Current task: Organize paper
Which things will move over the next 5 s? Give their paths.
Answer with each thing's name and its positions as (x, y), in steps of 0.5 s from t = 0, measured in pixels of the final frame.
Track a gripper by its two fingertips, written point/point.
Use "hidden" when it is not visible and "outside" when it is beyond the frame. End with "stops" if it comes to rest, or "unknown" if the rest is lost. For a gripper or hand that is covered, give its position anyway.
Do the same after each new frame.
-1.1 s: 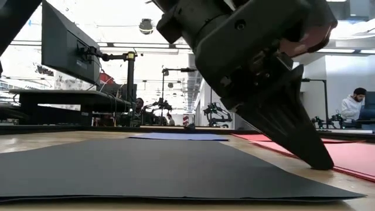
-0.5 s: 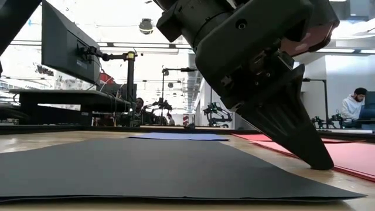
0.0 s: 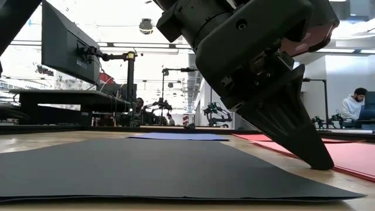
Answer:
robot's left gripper: (319, 183)/(319, 183) (319, 183)/(319, 183) (302, 173)/(302, 173) (270, 67)/(270, 67) outside outside outside (88, 30)/(88, 30) (89, 44)/(89, 44) stops
robot's right gripper: outside outside outside outside outside outside (277, 2)/(277, 2) (303, 43)/(303, 43) (295, 60)/(295, 60) stops

